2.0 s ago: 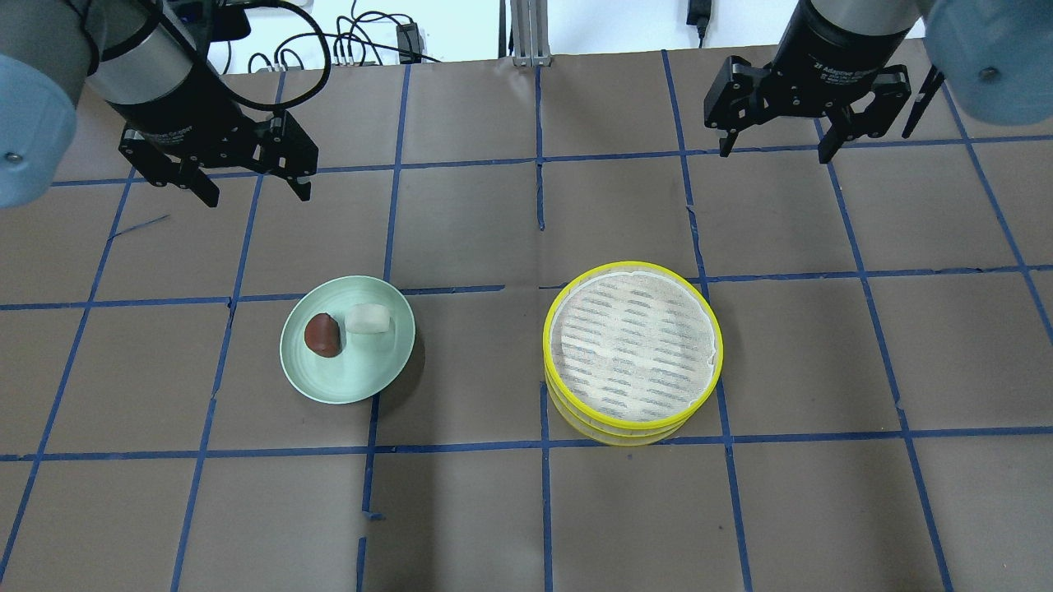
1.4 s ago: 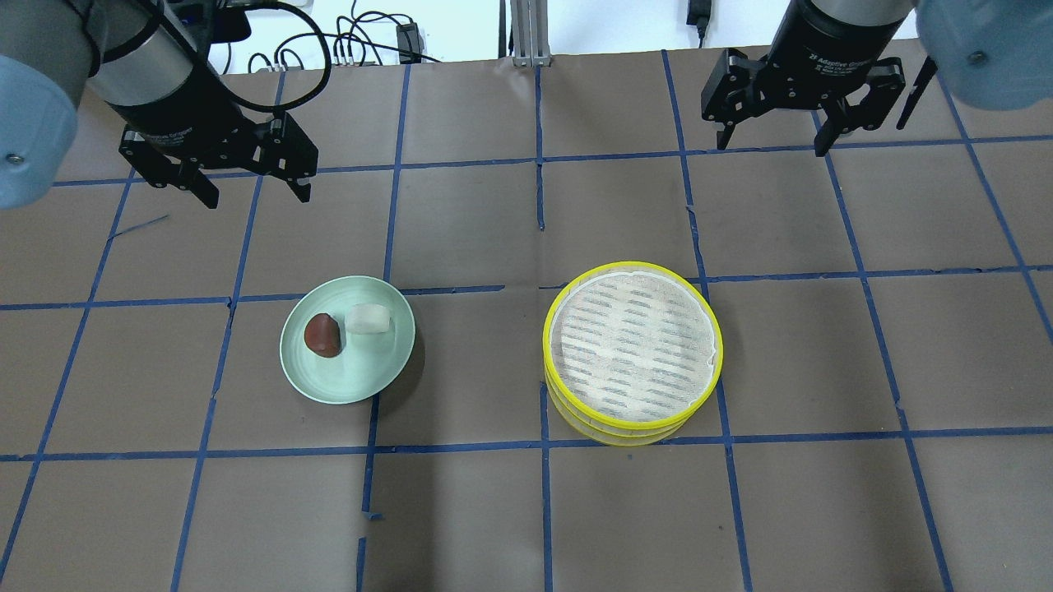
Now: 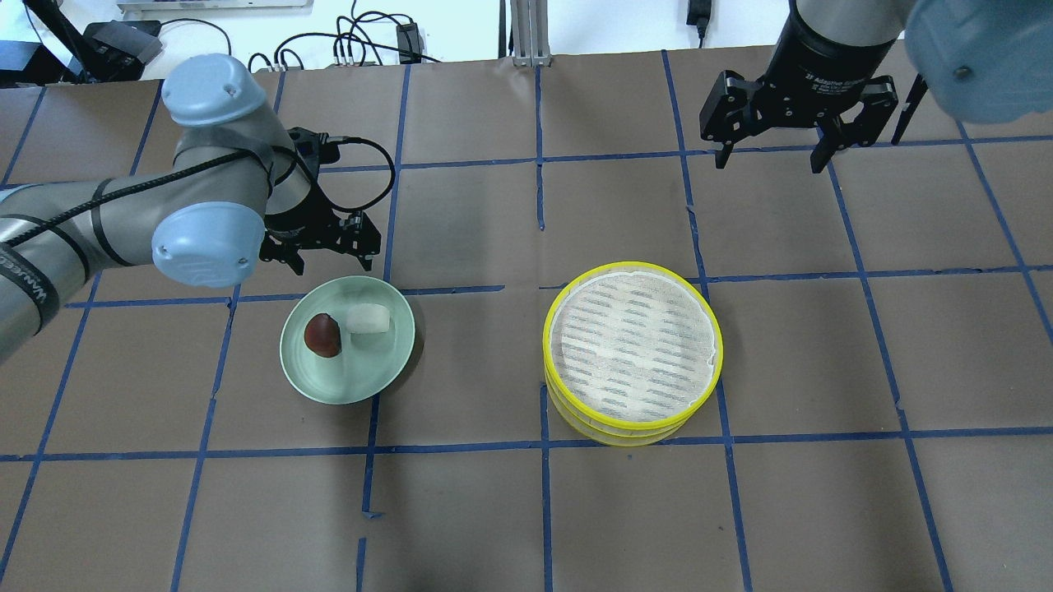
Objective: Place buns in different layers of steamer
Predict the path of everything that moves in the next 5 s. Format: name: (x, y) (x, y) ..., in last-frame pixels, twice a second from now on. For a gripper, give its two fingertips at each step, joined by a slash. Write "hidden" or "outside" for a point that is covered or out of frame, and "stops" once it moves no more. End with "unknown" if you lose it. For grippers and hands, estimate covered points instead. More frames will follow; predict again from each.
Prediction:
white bun: (370, 319) (370, 319) (370, 319) (370, 319) (382, 311) (370, 273) (362, 259) (366, 258) (408, 257) (450, 264) (523, 291)
yellow-rimmed steamer layer: (633, 347) (633, 347) (633, 347) (633, 347) (633, 347) (633, 347) (633, 345) (632, 338) (635, 335) (681, 311) (770, 311)
robot's left gripper: (303, 269)/(365, 265) (320, 295)/(378, 289) (329, 303)/(386, 294) (341, 312)/(390, 305) (373, 307)/(382, 305) (363, 263)/(367, 262) (354, 254)/(358, 253) (354, 253)/(357, 252) (401, 252)/(404, 251) (438, 258)/(441, 257) (515, 284)/(518, 283)
robot's right gripper: (724, 160)/(811, 166) (724, 186)/(810, 190) (701, 271)/(774, 275) (695, 307)/(761, 310) (693, 320)/(748, 321) (706, 326)/(732, 326) (706, 331)/(731, 331) (715, 333)/(720, 333) (719, 326)/(725, 326) (768, 299)/(774, 299) (855, 295)/(862, 294)

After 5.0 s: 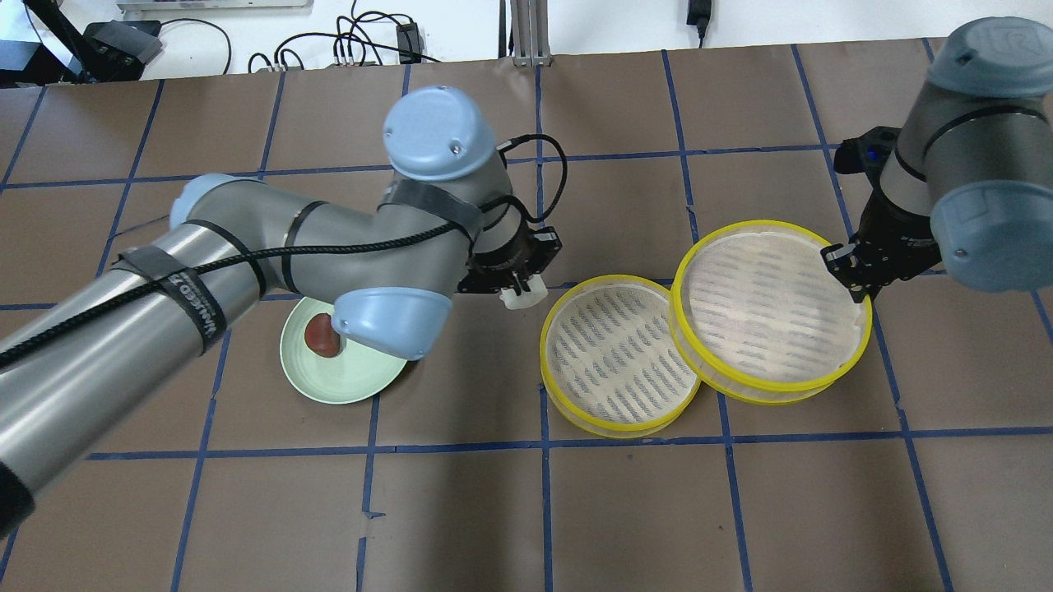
white bun: (523, 291) (587, 313) (584, 339) (589, 339) (589, 339) hidden hidden hidden hidden hidden hidden
brown bun: (323, 335) (323, 335) (323, 335) (323, 335) (323, 335) (323, 335) (323, 335) (323, 335) (323, 335) (314, 308) (343, 267)
yellow-rimmed steamer layer: (770, 311) (835, 320) (856, 324) (837, 323) (737, 314) (652, 326) (633, 333) stops
robot's left gripper: (515, 284)/(518, 283) (582, 312)/(587, 309) (580, 302)/(615, 286) (458, 233)/(524, 223) (322, 270)/(386, 267) (287, 300)/(348, 297) (286, 320)/(348, 316) (293, 338)/(352, 332) (307, 346)/(342, 342) (309, 316)/(316, 316) (333, 266)/(339, 266)
robot's right gripper: (855, 295)/(862, 294) (927, 299)/(933, 298) (944, 303)/(951, 302) (933, 303)/(939, 301) (827, 297)/(834, 296) (734, 313)/(740, 313) (716, 321)/(722, 321) stops

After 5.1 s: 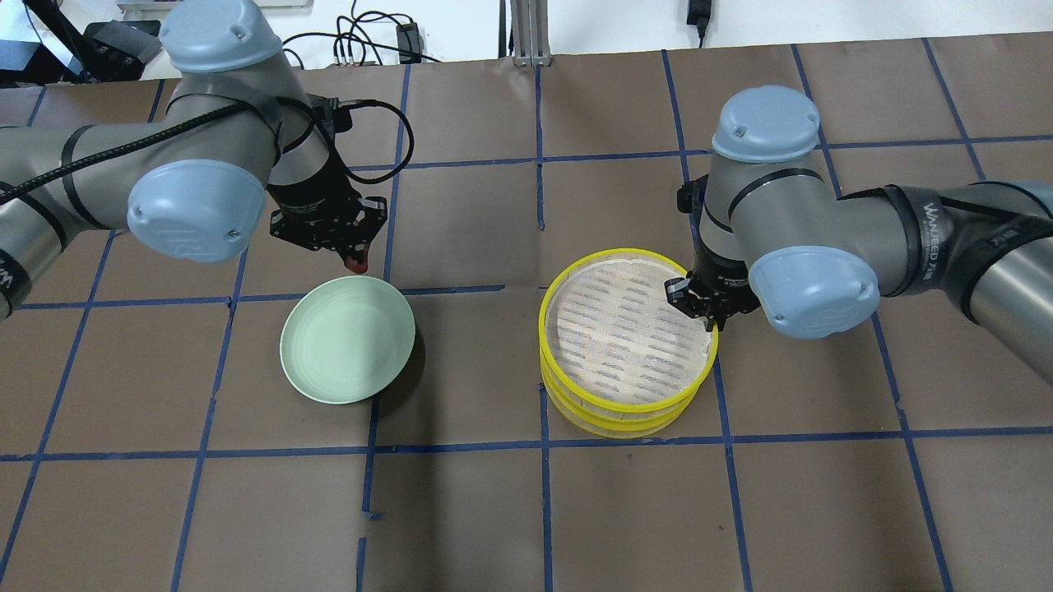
brown bun: (354, 255) (379, 248) (397, 250) (410, 248) (424, 247) (521, 261) (588, 297) (620, 316) (634, 323) stops
robot's left gripper: (349, 260)/(354, 259) (374, 249)/(380, 248) (391, 250)/(397, 249) (398, 250)/(404, 249) (420, 248)/(426, 247) (516, 260)/(522, 259) (584, 293)/(589, 291) (599, 326)/(625, 316) (532, 283)/(603, 281) (393, 224)/(464, 236) (255, 218)/(332, 226)
robot's right gripper: (712, 322)/(718, 322) (712, 326)/(718, 326) (712, 327)/(721, 326) (698, 315)/(747, 311) (715, 250)/(775, 252) (742, 185)/(812, 188) (750, 183)/(825, 186) (750, 187)/(826, 190) (750, 193)/(829, 195) (743, 193)/(835, 196) (733, 172)/(823, 175)

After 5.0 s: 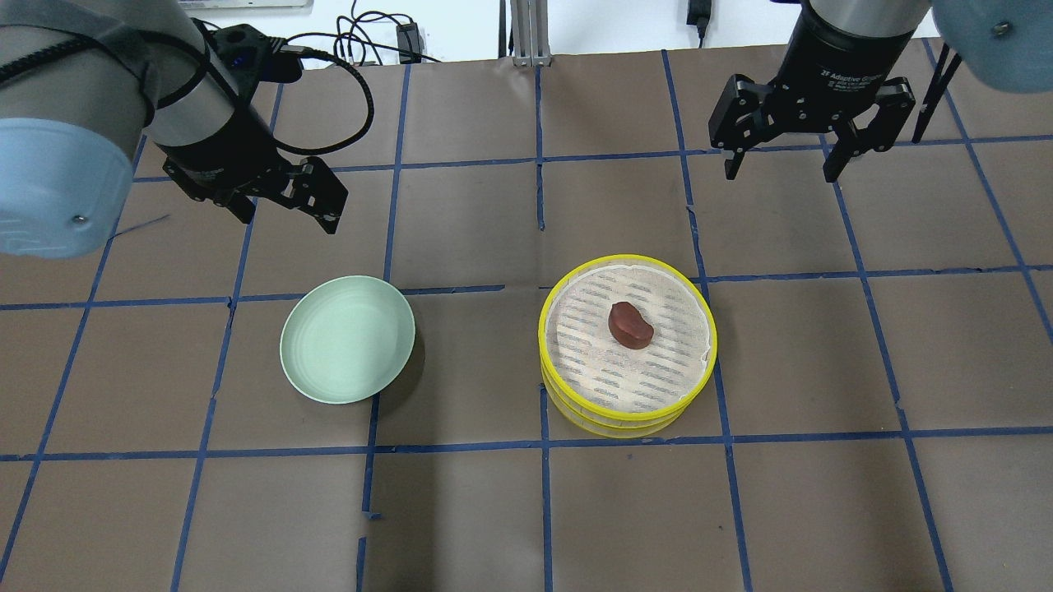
robot's left gripper: (255, 218)/(332, 226) (235, 221)/(313, 231) (223, 224)/(302, 235) (224, 224)/(303, 235) (225, 226)/(304, 237) (226, 228)/(305, 239) (226, 232)/(306, 243) (222, 243)/(303, 254) (219, 245)/(302, 252) (222, 245)/(304, 252) (232, 246)/(314, 251)

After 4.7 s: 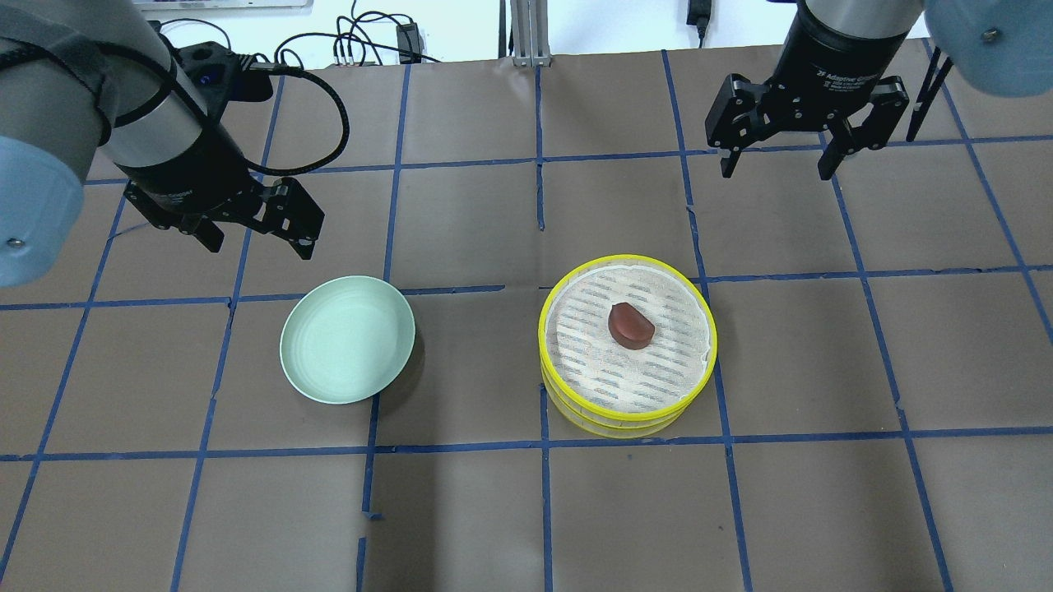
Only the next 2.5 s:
robot's left gripper: (225, 246)/(308, 252) (236, 247)/(318, 252) (237, 248)/(319, 252) (239, 249)/(321, 253) (242, 253)/(324, 257) (247, 260)/(328, 264)

